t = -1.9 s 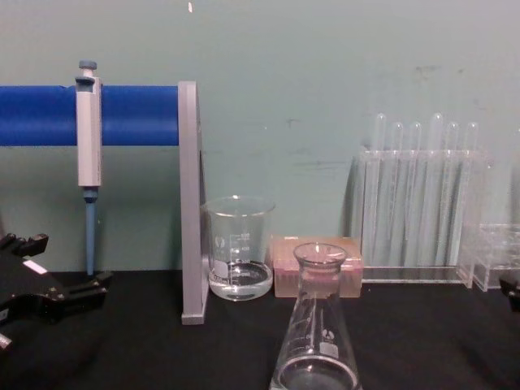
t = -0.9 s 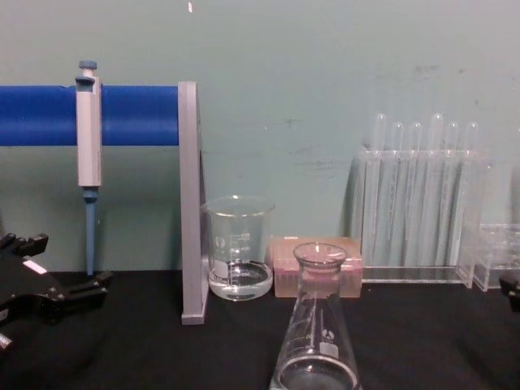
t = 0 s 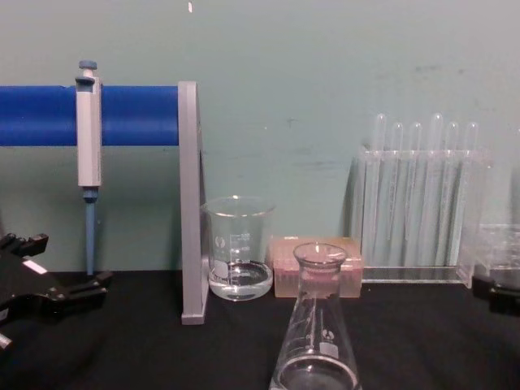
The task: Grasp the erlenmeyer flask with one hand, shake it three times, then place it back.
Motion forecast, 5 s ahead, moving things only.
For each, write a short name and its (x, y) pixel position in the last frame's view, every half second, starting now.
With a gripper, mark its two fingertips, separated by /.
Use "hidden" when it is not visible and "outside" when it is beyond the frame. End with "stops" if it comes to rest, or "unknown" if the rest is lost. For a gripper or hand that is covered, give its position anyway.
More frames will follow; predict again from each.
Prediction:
glass erlenmeyer flask: (317, 336) (317, 336) (317, 336) (317, 336) (317, 336) (317, 336) (317, 336) (317, 336) (318, 336) (321, 329) (332, 270)
robot's right gripper: (478, 283)/outside (448, 300)/(495, 271) (396, 315)/(441, 281) (341, 315)/(386, 278) (301, 296)/(346, 260) (280, 291)/(326, 256) (273, 291)/(319, 256) (275, 288)/(317, 257) (285, 279)/(307, 263) (290, 272)/(311, 257) (303, 206)/(326, 194)

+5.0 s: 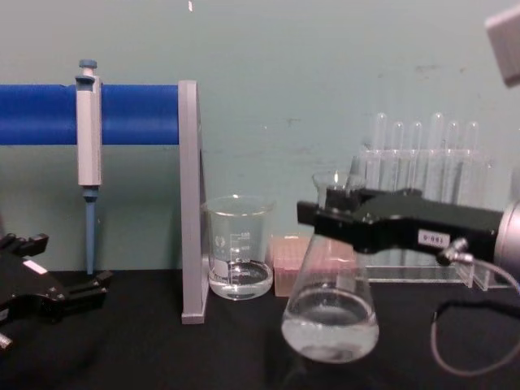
glass erlenmeyer flask: (332, 270) (338, 255) (344, 240) (338, 237) (300, 264) (257, 300) (234, 323) (251, 296) (307, 266) (370, 238) (408, 221)
robot's right gripper: (303, 206)/(326, 194) (316, 163)/(340, 153) (322, 163)/(346, 153) (316, 167)/(340, 157) (278, 184)/(301, 172) (215, 222)/(238, 203) (180, 243)/(204, 218) (204, 219)/(227, 200) (278, 178)/(301, 166) (351, 166)/(375, 158) (401, 160)/(426, 152)

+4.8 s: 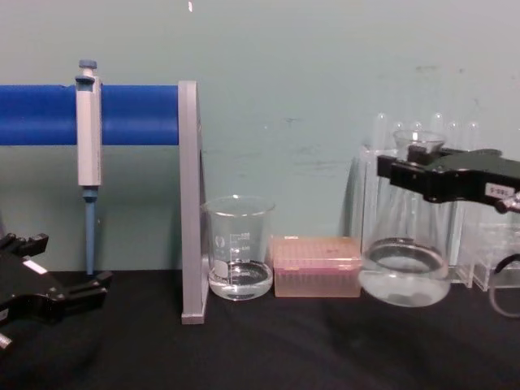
glass erlenmeyer flask: (408, 221) (408, 222) (409, 222) (362, 236) (306, 270) (262, 304) (242, 325) (252, 316) (302, 272) (368, 239) (420, 226)
robot's right gripper: (386, 161)/(410, 154) (411, 159)/(437, 152) (395, 161)/(421, 153) (335, 173)/(359, 163) (269, 198)/(292, 185) (217, 231)/(241, 212) (192, 252)/(215, 227) (197, 245)/(219, 221) (266, 199)/(290, 185) (344, 173)/(368, 163) (401, 166)/(426, 158)

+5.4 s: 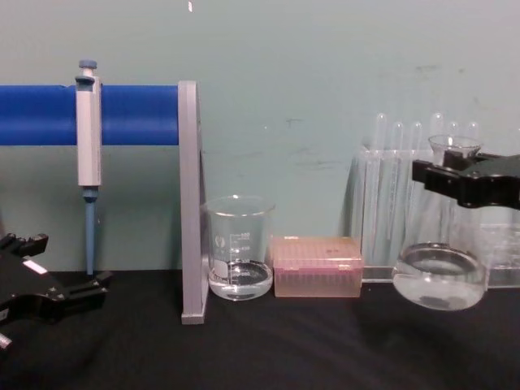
glass erlenmeyer flask: (444, 225) (428, 228) (394, 233) (361, 242) (344, 253) (342, 255) (341, 264) (338, 281) (331, 307) (324, 322) (324, 327)
robot's right gripper: (421, 166)/(446, 158) (408, 167)/(434, 159) (370, 171)/(395, 162) (334, 179)/(358, 168) (315, 188)/(339, 177) (312, 189)/(336, 178) (311, 194)/(335, 182) (307, 218)/(331, 205) (301, 242)/(323, 229) (292, 263)/(315, 250) (291, 273)/(314, 260)

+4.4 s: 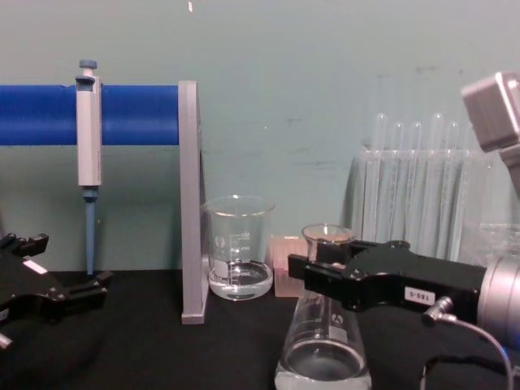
glass erlenmeyer flask: (324, 321) (324, 326) (323, 331) (326, 333) stops
robot's right gripper: (294, 259)/(316, 246) (292, 272)/(314, 258) (291, 274)/(313, 260) (284, 278)/(319, 257) (278, 283)/(327, 253) (289, 287)/(337, 255) (333, 298)/(378, 263) (378, 268)/(422, 236) (394, 201)/(450, 182) (387, 210)/(447, 196) (377, 253)/(436, 238)

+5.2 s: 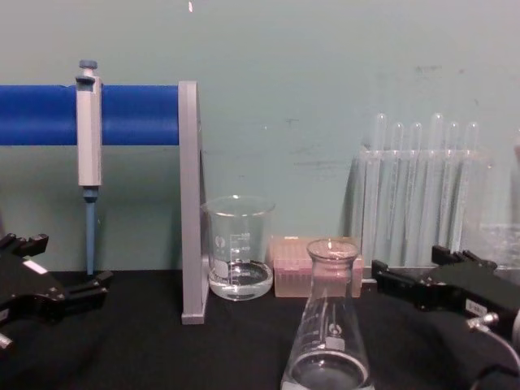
robot's right gripper: (376, 266)/(435, 250) (377, 277)/(435, 261) stops

